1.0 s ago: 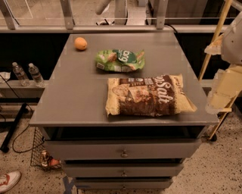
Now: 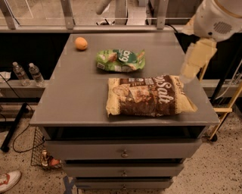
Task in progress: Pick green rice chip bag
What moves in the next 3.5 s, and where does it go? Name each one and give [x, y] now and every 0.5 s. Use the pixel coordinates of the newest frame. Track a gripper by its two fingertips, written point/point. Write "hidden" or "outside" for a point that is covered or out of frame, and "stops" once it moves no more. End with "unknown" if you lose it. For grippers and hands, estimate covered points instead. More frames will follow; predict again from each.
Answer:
robot gripper: [184, 81]/[183, 31] [151, 65]/[156, 23] [134, 65]/[140, 28] [129, 67]/[135, 32] [123, 69]/[129, 38] [118, 72]/[123, 45] [117, 72]/[121, 51] [117, 71]/[120, 55]

